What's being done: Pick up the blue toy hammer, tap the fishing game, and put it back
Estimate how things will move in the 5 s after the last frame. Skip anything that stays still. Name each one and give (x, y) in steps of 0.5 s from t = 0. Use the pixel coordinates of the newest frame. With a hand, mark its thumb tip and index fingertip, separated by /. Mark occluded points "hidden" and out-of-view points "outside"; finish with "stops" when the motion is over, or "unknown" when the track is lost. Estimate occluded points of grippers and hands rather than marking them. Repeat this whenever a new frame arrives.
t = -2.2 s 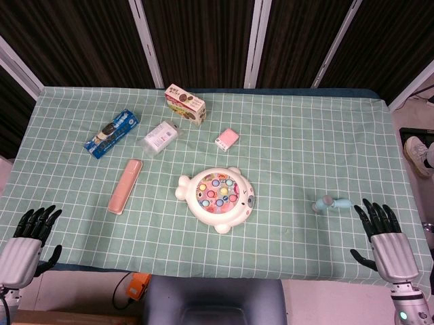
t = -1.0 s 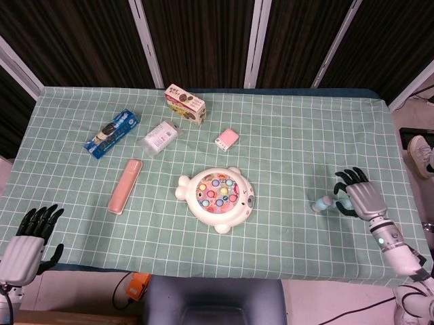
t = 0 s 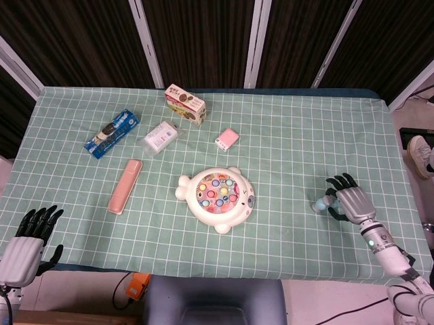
light blue toy hammer: (331, 204) (331, 204) (331, 204) (331, 204) (332, 204) (332, 203) (331, 202) (319, 195) (280, 183) (243, 177) (238, 180)
right robot hand: (329, 208)/(327, 194) (329, 208)/(328, 195) (329, 207)/(328, 195) (329, 207)/(328, 195) (329, 207)/(328, 196) (329, 207)/(329, 196) (328, 207)/(328, 195) (315, 199)/(316, 188) (279, 186)/(277, 174) (244, 180)/(238, 167) (238, 184)/(232, 171)

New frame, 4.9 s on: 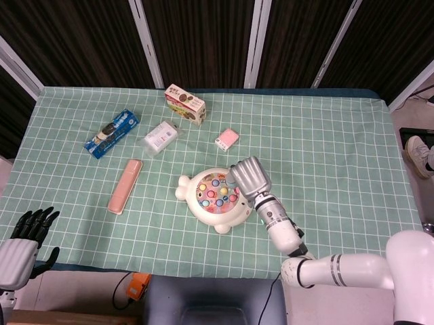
light blue toy hammer: (238, 179) (238, 181) (233, 185) (237, 186) (243, 189) (251, 189) (273, 189) (294, 195) (293, 198) (295, 198) (299, 202)
left robot hand: (58, 248)/(58, 212) (60, 247)/(61, 212) (60, 248)/(61, 212) (60, 249)/(62, 213) (62, 249)/(65, 214) (63, 249)/(66, 214) (65, 250)/(68, 214) stops
right robot hand: (238, 184)/(232, 171) (238, 186)/(232, 172) (233, 189)/(226, 176) (237, 189)/(230, 176) (243, 192)/(236, 179) (251, 193)/(245, 180) (272, 192)/(268, 180) (291, 199)/(289, 187) (291, 202)/(289, 189) (293, 204)/(291, 192) (298, 207)/(296, 196)

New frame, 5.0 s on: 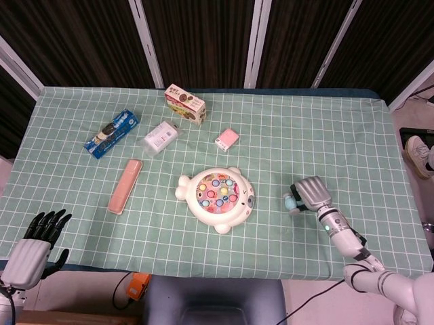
light blue toy hammer: (299, 202) (300, 202) (304, 199) (304, 193) (304, 189) (304, 192) (305, 195) stops
right robot hand: (298, 207)/(296, 196) (299, 205)/(296, 194) (303, 202)/(296, 184) (300, 199)/(294, 175) (300, 198)/(293, 175) (300, 202)/(292, 179) (301, 207)/(293, 184) (302, 208)/(294, 185) (302, 211)/(292, 188) (303, 211)/(293, 188) (306, 209)/(296, 183)

